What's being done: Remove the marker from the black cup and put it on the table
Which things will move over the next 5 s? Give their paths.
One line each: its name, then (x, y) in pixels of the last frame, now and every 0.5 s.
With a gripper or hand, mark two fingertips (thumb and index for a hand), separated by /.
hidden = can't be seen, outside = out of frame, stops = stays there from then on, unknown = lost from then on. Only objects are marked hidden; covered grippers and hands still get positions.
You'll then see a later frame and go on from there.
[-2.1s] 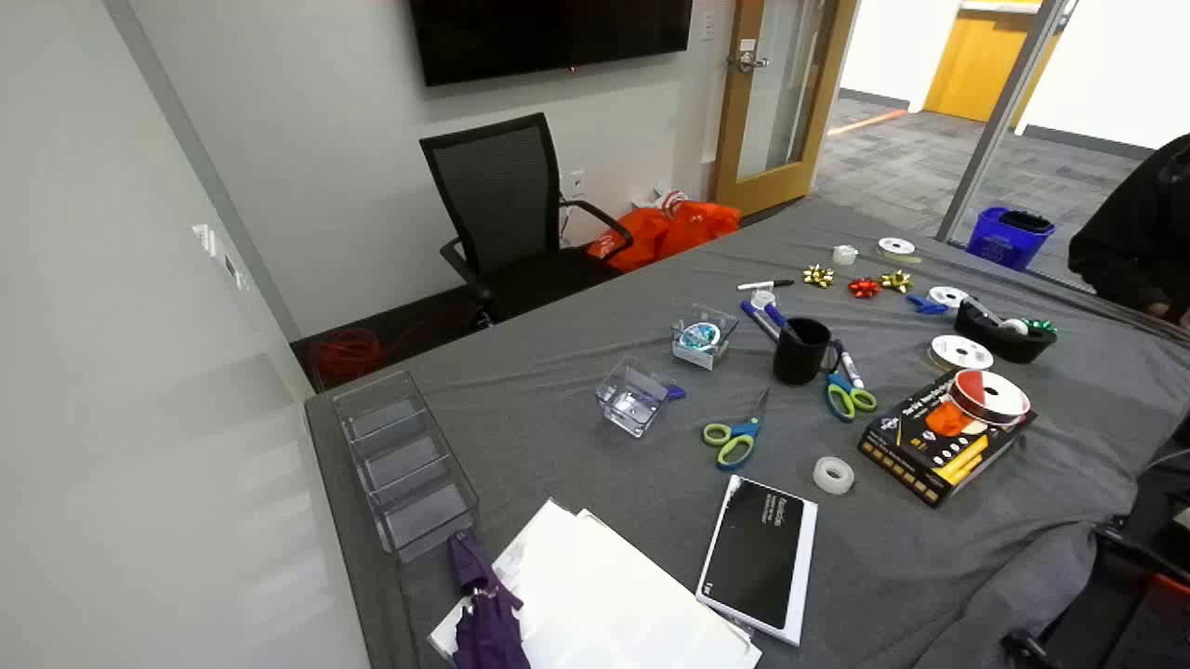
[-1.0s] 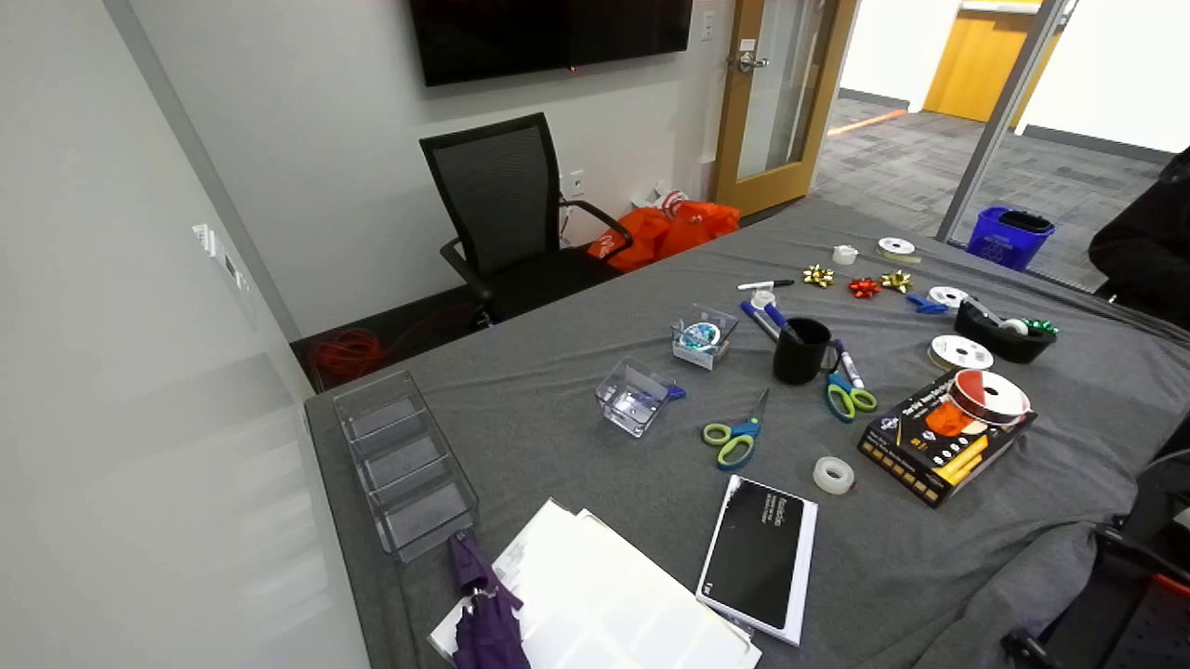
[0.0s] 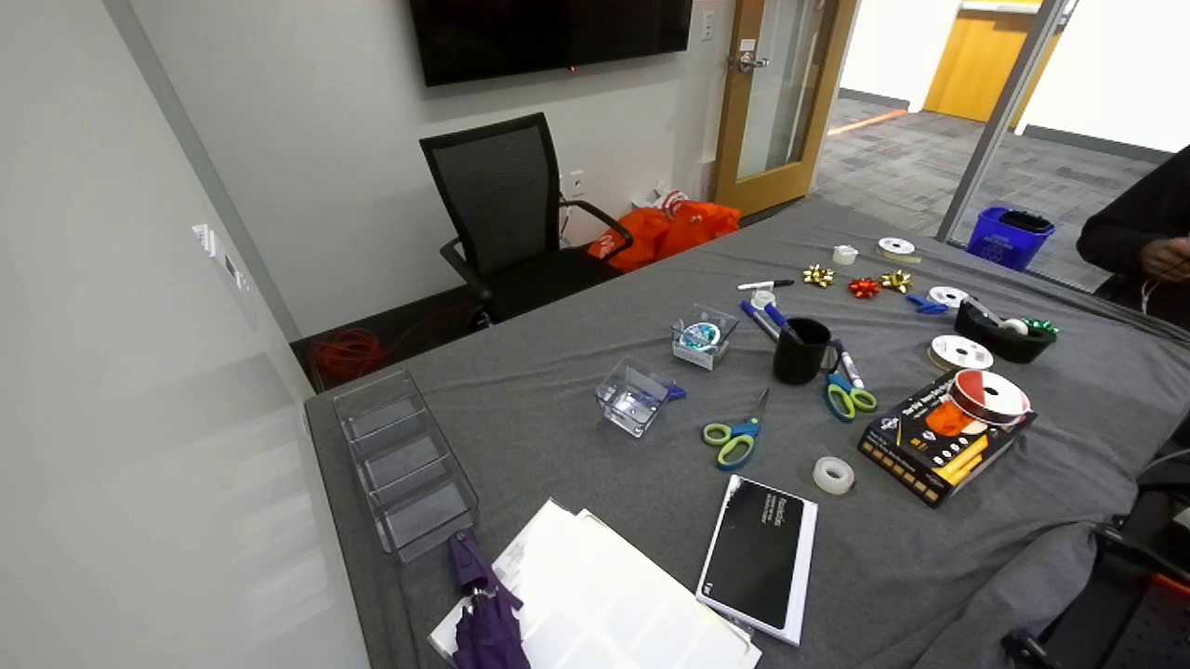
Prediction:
human hand: (1183, 243)/(1186, 269) (1183, 249)/(1186, 273) outside (987, 180)/(971, 186) outside outside outside outside (1099, 270)/(1090, 287) (1129, 248)/(1123, 266) (1152, 231)/(1148, 249)
gripper: outside outside outside outside outside outside outside (1159, 269)/(1099, 277) (1015, 265)/(952, 264) (916, 264)/(854, 243) (890, 268)/(834, 244)

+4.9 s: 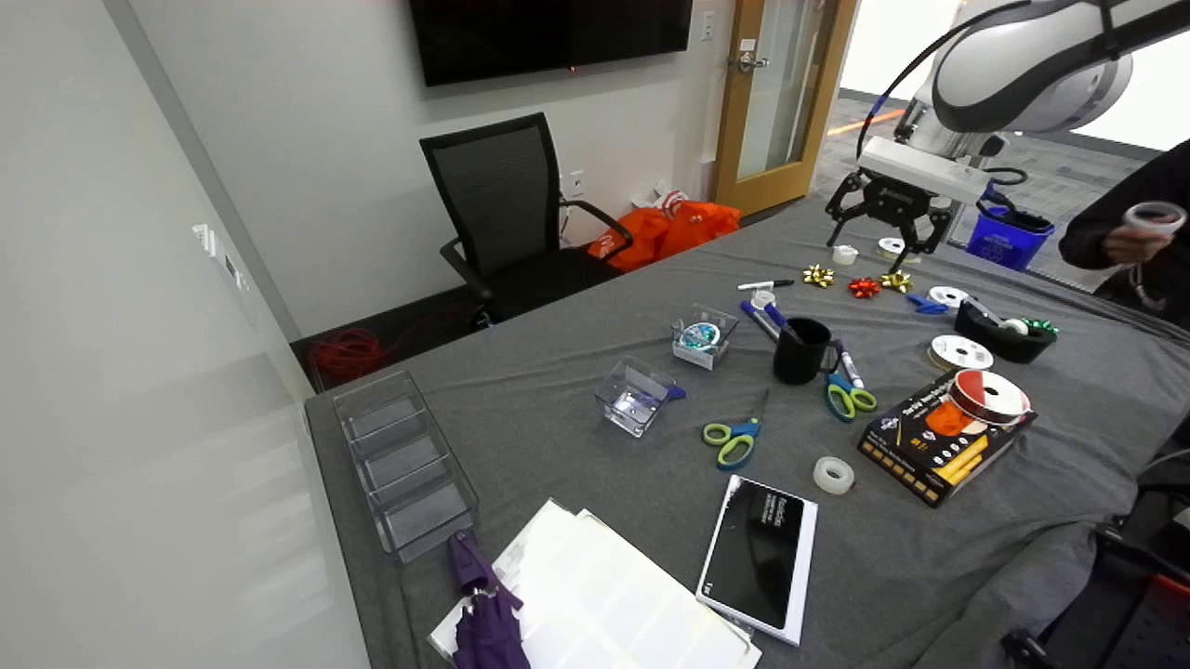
blue-capped marker: (788, 331) (788, 331) (788, 331) (788, 331) (788, 331) (790, 327) (792, 313) (814, 311) (850, 317) (899, 336) (923, 349)
human hand: (1155, 229)/(1151, 247) (1134, 244)/(1128, 263) (1108, 257)/(1107, 274) (1101, 263)/(1094, 284) (1104, 275)/(1101, 292) (1113, 272)/(1108, 290) (1151, 236)/(1147, 256) outside outside outside outside
gripper: (891, 267)/(835, 243) (880, 275)/(828, 247) (840, 314)/(806, 282) (800, 322)/(782, 289) (787, 325)/(775, 296) (778, 325)/(774, 313) (776, 316)/(774, 308) (789, 290)/(785, 283) (833, 300)/(825, 294) (900, 341)/(888, 336) (929, 348)/(900, 337)

